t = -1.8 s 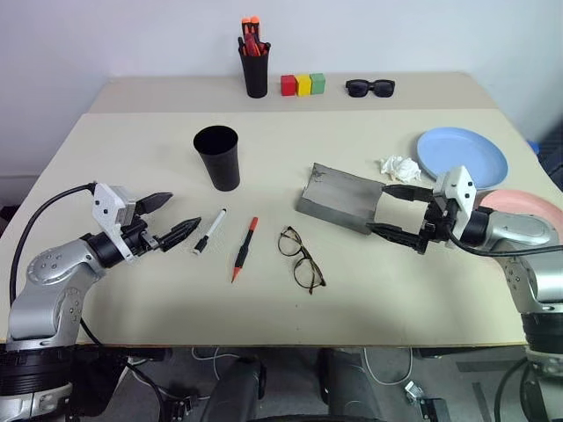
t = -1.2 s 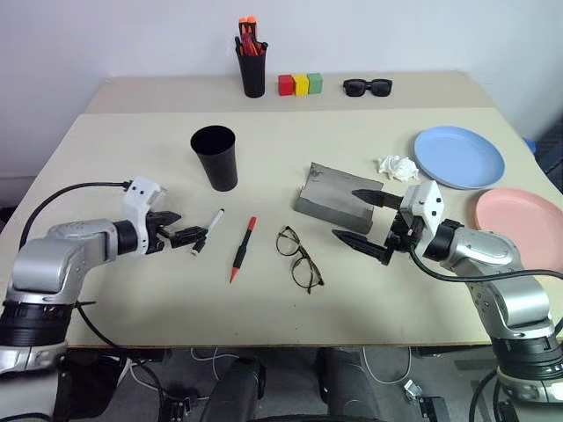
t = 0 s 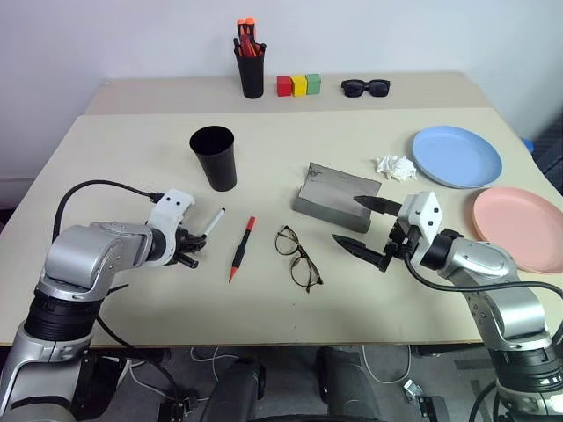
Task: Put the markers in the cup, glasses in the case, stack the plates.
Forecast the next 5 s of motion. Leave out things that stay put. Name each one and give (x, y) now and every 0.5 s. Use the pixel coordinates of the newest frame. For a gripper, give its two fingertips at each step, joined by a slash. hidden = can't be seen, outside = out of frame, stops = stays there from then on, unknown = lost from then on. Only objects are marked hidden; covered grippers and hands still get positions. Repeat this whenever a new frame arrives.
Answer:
white marker with black cap: (208, 231) (243, 154) (196, 66) (197, 82) (196, 95) (197, 100) (208, 125) hidden hidden hidden hidden
left gripper: (201, 237)/(206, 241) (235, 166)/(239, 170) (194, 89)/(200, 93) (196, 103)/(203, 107) (195, 114)/(202, 117) (196, 119)/(203, 122) (190, 115)/(213, 123) (193, 118)/(227, 134) (218, 190)/(245, 209) (233, 241)/(253, 246) (225, 228)/(242, 234)
right gripper: (354, 198)/(332, 235) (354, 191)/(331, 228) (358, 176)/(334, 213) (358, 172)/(334, 209) (358, 172)/(333, 209) (358, 172)/(333, 209) (358, 172)/(333, 209) (358, 173)/(333, 210) (357, 174)/(332, 212) stops

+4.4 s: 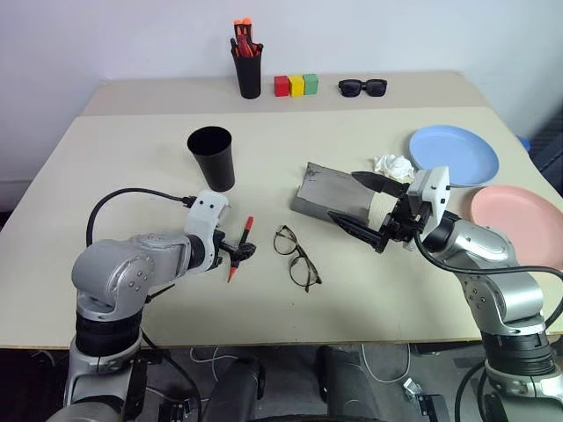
red and black marker: (241, 250) (241, 250) (241, 250) (241, 250) (241, 250) (241, 229) (242, 178) (246, 113) (208, 96) (189, 95) (201, 126)
left gripper: (234, 244)/(255, 249) (227, 231)/(244, 236) (220, 218)/(234, 224) (217, 210)/(229, 216) (230, 236)/(247, 242) (239, 232)/(255, 237) (240, 185)/(249, 190) (244, 128)/(248, 132) (208, 111)/(214, 114) (190, 107)/(196, 110) (185, 110)/(205, 117)
right gripper: (351, 173)/(327, 212) (353, 173)/(329, 211) (355, 173)/(330, 210) (356, 172)/(332, 208) (356, 174)/(332, 210) (357, 176)/(333, 213) (357, 175)/(333, 212) (356, 171)/(333, 208) (359, 169)/(335, 204) stops

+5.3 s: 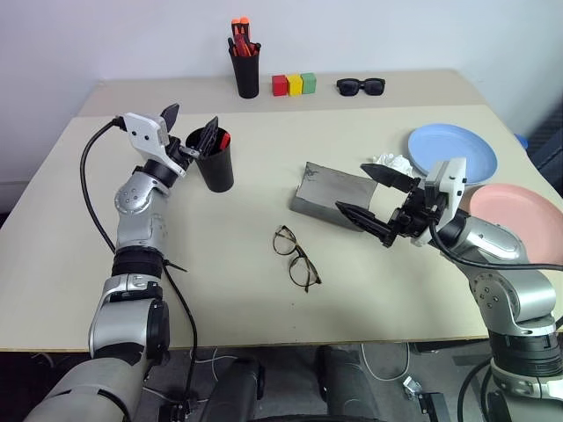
gray glasses case: (333, 197) (333, 197) (333, 197) (333, 197) (333, 197) (333, 197) (333, 197) (333, 196) (337, 197) (339, 203) (335, 211)
left gripper: (178, 104)/(217, 116) (201, 114)/(234, 130) (225, 133)/(251, 154) (245, 149)/(266, 174) (241, 167)/(259, 194) (238, 180)/(255, 207) (242, 178)/(258, 205) (246, 178)/(262, 206) (245, 180)/(261, 207) (246, 179)/(263, 205) (248, 176)/(266, 203)
right gripper: (360, 166)/(335, 202) (361, 165)/(335, 201) (363, 164)/(336, 198) (363, 164)/(336, 196) (348, 168)/(324, 199) (337, 173)/(316, 203) (335, 185)/(319, 209) (329, 204)/(323, 214) (331, 209)/(328, 216) (334, 217)/(333, 223) (339, 228)/(339, 234)

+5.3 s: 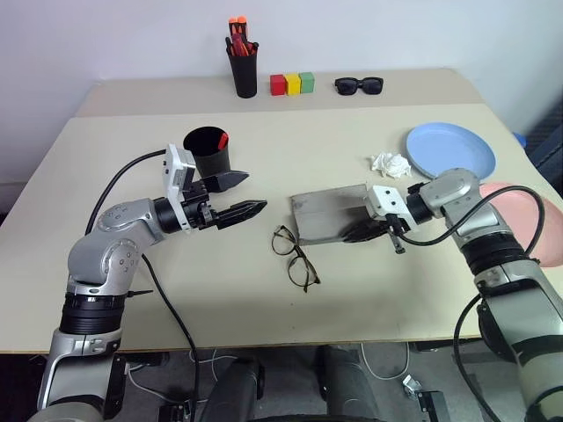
left gripper: (249, 175)/(267, 202) (250, 178)/(267, 205) (249, 178)/(267, 206) (240, 193)/(255, 222) (275, 211)/(276, 255) (300, 229)/(287, 273) (311, 223)/(289, 261) (307, 240)/(291, 264) (304, 254)/(293, 266) (301, 252)/(296, 257) (303, 244)/(288, 259)
right gripper: (341, 234)/(343, 240) (337, 222)/(341, 238) (332, 180)/(338, 221) (358, 180)/(341, 212) (370, 186)/(349, 215) (367, 183)/(346, 213) (366, 183)/(345, 212) (367, 183)/(345, 213) (368, 184)/(345, 214) stops

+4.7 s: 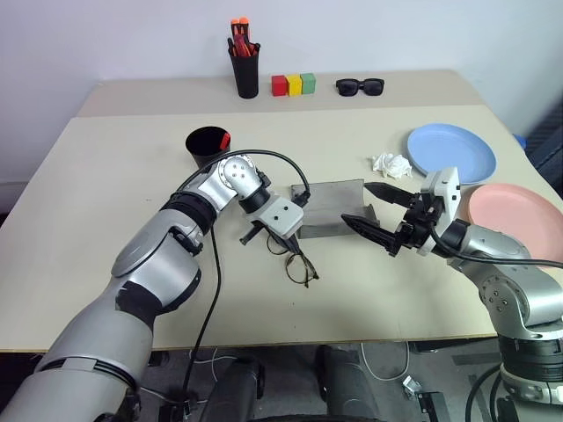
tortoiseshell eyeglasses: (291, 256) (289, 256) (292, 253) (297, 250) (309, 230) (323, 204) (337, 200) (336, 216) (337, 225) stops
left gripper: (300, 251)/(297, 254) (304, 239)/(281, 262) (304, 241)/(289, 255) (303, 245)/(297, 248) (311, 223)/(308, 226) (324, 196)/(321, 200) (337, 192)/(334, 197) (337, 206)/(334, 215) (340, 194)/(338, 223) (340, 147)/(345, 185) (295, 161)/(297, 165)
right gripper: (363, 185)/(341, 215) (363, 185)/(340, 215) (362, 184)/(339, 215) (361, 184)/(338, 215) (372, 185)/(348, 215) (390, 186)/(365, 215) (397, 185)/(371, 215) (394, 185)/(368, 215) (393, 183)/(366, 213) (391, 173)/(362, 201) (393, 138)/(359, 163)

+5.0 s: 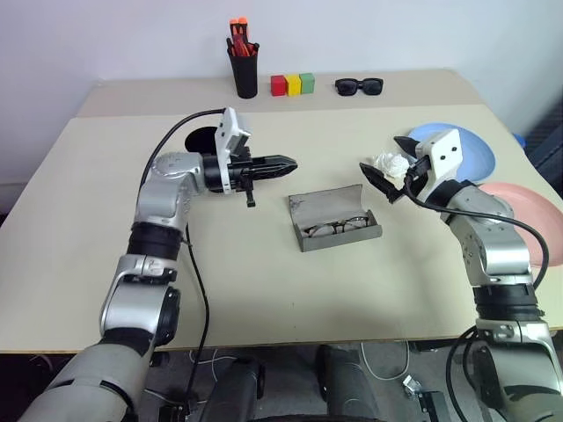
gray glasses case: (334, 219) (334, 219) (332, 219) (329, 218) (327, 218) (328, 221) (330, 226) (334, 233) (339, 235) stops
left gripper: (295, 161)/(297, 165) (271, 182)/(283, 207) (266, 189)/(280, 216) (268, 190)/(282, 222) (272, 192)/(287, 225) (274, 193)/(288, 226) (274, 193)/(288, 226) (273, 191)/(287, 223) (268, 186)/(284, 217) (268, 179)/(283, 212) (269, 180)/(282, 214)
right gripper: (393, 138)/(359, 163) (366, 135)/(336, 162) (364, 145)/(360, 149) (354, 160)/(352, 164) (349, 172)/(348, 176) (351, 181)/(350, 185) (355, 192)/(356, 197) (365, 187)/(362, 194) (386, 140)/(374, 152) (450, 164)/(414, 182) (482, 214)/(452, 229)

